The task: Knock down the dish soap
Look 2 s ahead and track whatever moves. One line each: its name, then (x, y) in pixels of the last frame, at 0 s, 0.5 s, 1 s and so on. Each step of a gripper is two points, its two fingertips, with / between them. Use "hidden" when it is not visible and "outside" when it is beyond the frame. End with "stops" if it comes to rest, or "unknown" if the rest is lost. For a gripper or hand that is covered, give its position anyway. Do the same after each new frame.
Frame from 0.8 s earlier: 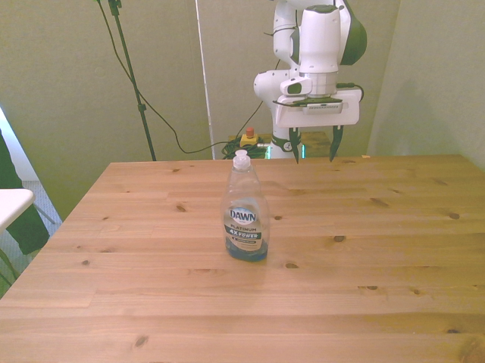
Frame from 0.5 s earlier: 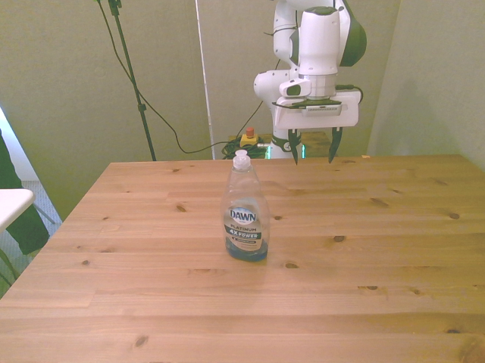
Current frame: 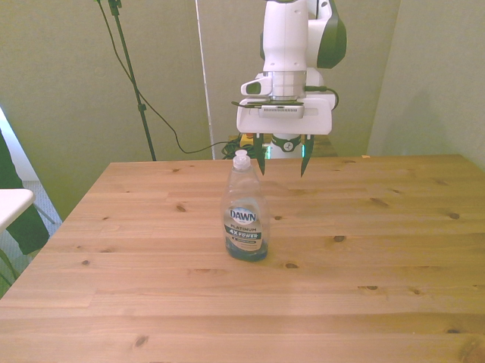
clear Dawn dish soap bottle: (245, 213) (245, 213) (245, 213) (240, 226) (233, 245)
robot gripper: (263, 175)/(302, 176) (254, 184)/(280, 185) (249, 190)/(261, 191) (242, 203)/(245, 203) (230, 219)/(233, 219)

